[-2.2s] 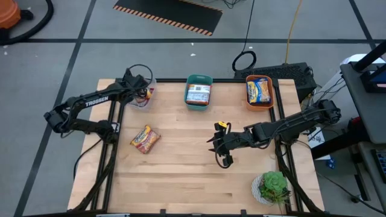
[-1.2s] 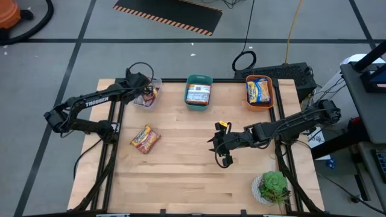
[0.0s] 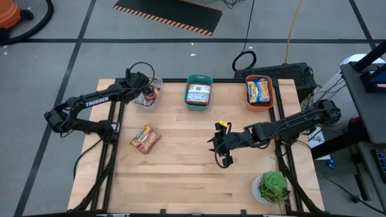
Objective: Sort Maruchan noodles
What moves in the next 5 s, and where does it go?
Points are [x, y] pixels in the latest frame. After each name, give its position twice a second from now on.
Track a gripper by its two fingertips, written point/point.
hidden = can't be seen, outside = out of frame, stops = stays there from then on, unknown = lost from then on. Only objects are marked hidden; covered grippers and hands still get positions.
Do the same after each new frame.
robot's left gripper: [135, 85]/[144, 87] [141, 82]/[152, 85] [141, 84]/[153, 85] [141, 85]/[153, 86] [144, 86]/[150, 86] [147, 86]/[152, 87] [152, 85]/[152, 85] [153, 86]/[153, 86] [153, 90]/[153, 90] [146, 83]/[150, 87] [147, 87]/[151, 89]

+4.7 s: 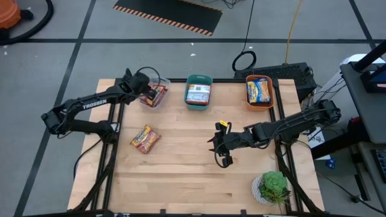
clear plastic container: [155, 93] [152, 92] [146, 92] [142, 92] [140, 92] [139, 92] [136, 91] stops
red ramen packet: [154, 95] [152, 95] [146, 95] [142, 94] [140, 94] [139, 93] [136, 93] stops
robot's left gripper: [142, 81]/[147, 85] [147, 87]/[150, 89] [134, 86]/[137, 87] [137, 85]/[140, 87] [156, 90]/[159, 91] [159, 93]/[162, 95] [156, 83]/[159, 85] [148, 77]/[151, 79] [154, 82]/[157, 85] [152, 114]/[154, 116] [150, 129]/[152, 132]

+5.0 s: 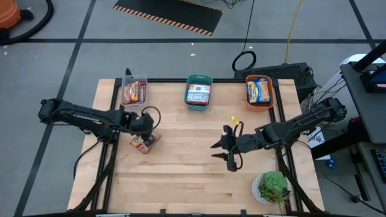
red and yellow ramen packet: [145, 139] [145, 139] [145, 139] [146, 139] [145, 140] [145, 141] [144, 141] [143, 142] [139, 146] [136, 150] [136, 151]
robot's left gripper: [150, 129]/[152, 132] [138, 146]/[140, 149] [133, 143]/[134, 146] [132, 139]/[137, 145] [130, 138]/[135, 146] [128, 141]/[132, 149] [129, 138]/[133, 146] [129, 137]/[135, 147] [124, 145]/[127, 157] [120, 148]/[123, 161] [119, 149]/[123, 161]
robot's right gripper: [211, 154]/[211, 147] [217, 169]/[216, 161] [218, 170]/[217, 162] [218, 170]/[217, 162] [218, 170]/[216, 162] [217, 169]/[216, 161] [218, 170]/[217, 162] [219, 171]/[217, 164] [221, 173]/[219, 165] stops

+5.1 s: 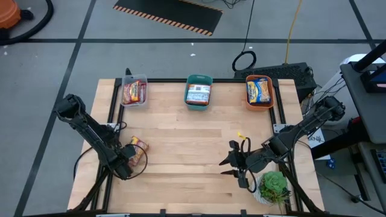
red and yellow ramen packet: [136, 151] [136, 151] [140, 149] [152, 141] [159, 133] [154, 116] [144, 99] [131, 82] [126, 80] stops
robot's left gripper: [119, 150]/[123, 161] [122, 152]/[125, 160] [127, 155]/[127, 155] [139, 144]/[139, 144] [150, 128]/[150, 128] [150, 112]/[150, 112] [143, 95]/[143, 95] [122, 80]/[122, 80] [114, 80]/[114, 80] [121, 79]/[121, 79] [117, 85]/[117, 85]
robot's right gripper: [221, 173]/[220, 165] [221, 173]/[220, 166] [221, 173]/[220, 165] [220, 171]/[219, 163] [218, 167]/[217, 160] [218, 167]/[217, 160] [218, 167]/[217, 160] [218, 168]/[217, 160] [218, 168]/[217, 160] [219, 167]/[217, 159] [220, 154]/[218, 146]

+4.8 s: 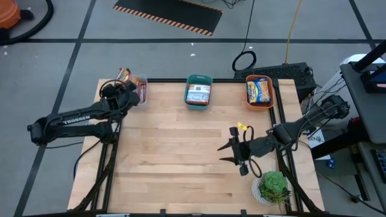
red and yellow ramen packet: [125, 80] [129, 85] [134, 84] stops
robot's left gripper: [117, 80]/[118, 80] [118, 89]/[118, 89] [124, 92]/[128, 90] [131, 91]/[136, 91] [146, 93]/[150, 97] [146, 106]/[146, 106] [146, 111]/[146, 111] [150, 117]/[150, 117] [155, 123]/[155, 123] stops
robot's right gripper: [220, 160]/[218, 152] [219, 150]/[217, 142] [218, 149]/[217, 141] [218, 149]/[217, 141] [218, 149]/[217, 141] [217, 142]/[217, 142] [217, 143]/[217, 143] [224, 137]/[224, 137] [233, 134]/[233, 134] [241, 133]/[241, 133] [244, 132]/[244, 132]

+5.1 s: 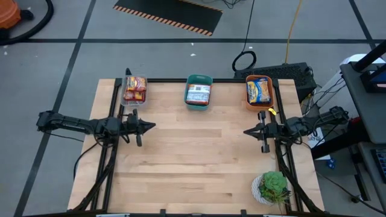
robot's right gripper: [245, 132]/[245, 132] [244, 141]/[244, 141] [249, 146]/[249, 146] [245, 139]/[245, 139] [242, 130]/[242, 130] stops

